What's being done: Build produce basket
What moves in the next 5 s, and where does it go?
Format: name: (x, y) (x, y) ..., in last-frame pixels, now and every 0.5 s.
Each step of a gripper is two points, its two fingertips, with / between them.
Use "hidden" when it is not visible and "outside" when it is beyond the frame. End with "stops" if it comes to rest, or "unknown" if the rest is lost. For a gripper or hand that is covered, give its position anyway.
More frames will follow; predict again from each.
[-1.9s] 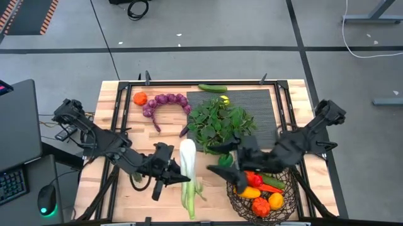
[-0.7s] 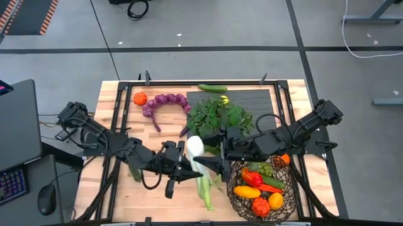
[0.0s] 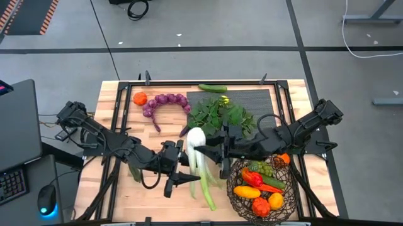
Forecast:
white and green leek: (201, 166) (217, 187) (243, 191) (270, 195) (282, 197) (275, 198) (267, 199) (264, 199) stops
robot's left gripper: (202, 167)/(200, 179) (185, 157)/(183, 170) (181, 157)/(180, 168) (181, 157)/(180, 168) (172, 157)/(174, 165) (159, 159)/(161, 168) (152, 165)/(157, 178) (128, 168)/(141, 175) (129, 176)/(143, 177) (127, 171)/(141, 172) (134, 176)/(143, 177)
robot's right gripper: (194, 144)/(195, 138) (208, 170)/(206, 164) (235, 194)/(233, 189) (256, 188)/(257, 183) (253, 191)/(253, 185) (255, 189)/(257, 174) (258, 190)/(260, 173) (254, 186)/(257, 170) (252, 182)/(255, 167) (259, 191)/(262, 175) (258, 190)/(262, 176)

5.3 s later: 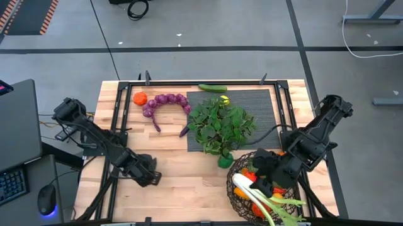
dark green cucumber: hidden hidden (183, 168) (188, 166) (193, 164) (195, 163) (194, 165) (193, 166) (194, 165) (194, 165) (200, 174)
robot's left gripper: (148, 181)/(151, 182) (172, 184)/(174, 188) (183, 181)/(182, 186) (191, 164)/(190, 169) (199, 166)/(197, 172) (199, 173)/(198, 179) (198, 176)/(196, 183) stops
robot's right gripper: (250, 187)/(254, 176) (238, 195)/(237, 184) (221, 169)/(219, 157) (216, 156)/(214, 143) (200, 161)/(198, 147) (196, 156)/(194, 144) (195, 157)/(193, 148) (198, 164)/(193, 154) (191, 173)/(186, 159) (184, 169)/(182, 159) (183, 165)/(182, 160)

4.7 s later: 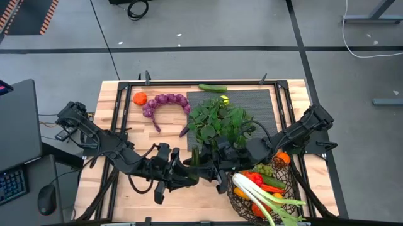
dark green cucumber: (195, 164) (204, 180) (213, 195) (222, 210) hidden (251, 210) stops
robot's left gripper: (198, 177)/(196, 183) (187, 174)/(184, 184) (168, 160)/(164, 169) (162, 147)/(161, 154) (157, 137)/(159, 142) (161, 126)/(167, 136) (173, 130)/(180, 141) (179, 122)/(186, 131) (180, 120)/(186, 128) (184, 123)/(190, 131) (185, 125)/(190, 130)
robot's right gripper: (184, 166)/(182, 160) (185, 169)/(184, 164) (189, 184)/(188, 179) (219, 223)/(219, 220) (265, 219)/(268, 214) (271, 207)/(278, 195) (265, 187)/(273, 177) (264, 181)/(270, 174) (256, 175)/(264, 171) (258, 180)/(267, 177) (259, 184)/(268, 180)

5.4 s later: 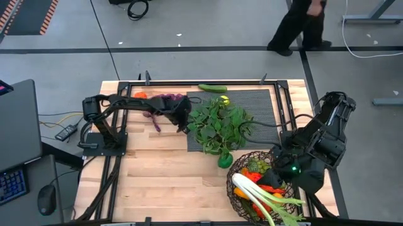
purple eggplant: (186, 124) (183, 108) (179, 102) (183, 117) (200, 143) (204, 139) (208, 134) (212, 130) (215, 126) (217, 124) (222, 134)
robot's left gripper: (186, 125)/(187, 126) (183, 111)/(185, 112) (173, 107)/(174, 108) (181, 118)/(181, 120) (199, 149)/(199, 152) (207, 150)/(207, 153) (210, 139)/(209, 142) (214, 142)/(214, 145) (219, 139)/(218, 142) (219, 134)/(218, 141) (203, 124)/(202, 136)
robot's right gripper: (257, 183)/(264, 178) (260, 181)/(259, 173) (250, 155)/(247, 145) (220, 148)/(219, 137) (211, 139)/(211, 128) (212, 142)/(211, 126) (216, 150)/(212, 130) (213, 138)/(211, 119) (212, 132)/(210, 119) (210, 123)/(209, 118) (214, 129)/(213, 123)

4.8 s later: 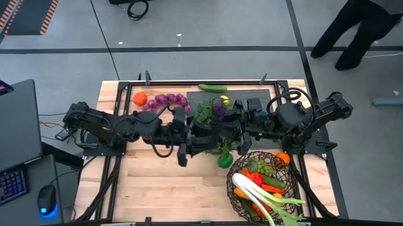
purple eggplant: (216, 122) (231, 151) (241, 173) (252, 195) (258, 208) (256, 208) stops
robot's left gripper: (217, 132)/(216, 143) (179, 104)/(180, 115) (155, 102)/(162, 109) (152, 109)/(159, 114) (143, 106)/(150, 110) (138, 99)/(145, 103) (135, 88)/(145, 94) (137, 94)/(149, 100) (135, 95)/(148, 100) (132, 99)/(146, 104) (133, 103)/(146, 107)
robot's right gripper: (210, 123)/(210, 117) (227, 154)/(225, 149) (255, 188)/(257, 185) (272, 199)/(278, 193) (264, 206)/(276, 199) (257, 218)/(269, 212) (256, 218)/(267, 212) (255, 220)/(266, 214) (256, 223)/(267, 217) (257, 222)/(267, 215) (261, 225)/(272, 219)

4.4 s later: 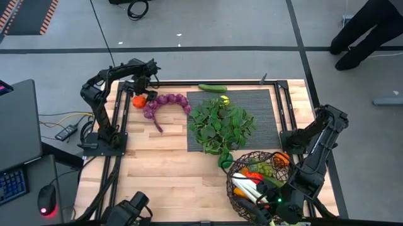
small orange pumpkin: (139, 101) (141, 99) (144, 98) (144, 94) (144, 95) (142, 98) (139, 101) (143, 97) (159, 94) (179, 95) (195, 117)
robot's left gripper: (132, 98)/(146, 103) (132, 102)/(145, 107) (135, 100)/(146, 106) (136, 95)/(148, 100) (138, 88)/(150, 93) (138, 93)/(150, 98) (135, 97)/(145, 102) (141, 95)/(150, 101) (154, 79)/(165, 83) (177, 88)/(186, 93) (196, 106)/(198, 113)
robot's right gripper: (256, 222)/(267, 216) (260, 225)/(271, 218) outside/(273, 222) outside/(273, 225) outside/(271, 224) outside/(271, 225) outside/(271, 222) (264, 225)/(273, 217) (267, 222)/(273, 212) (266, 212)/(266, 198) (261, 207)/(257, 191)

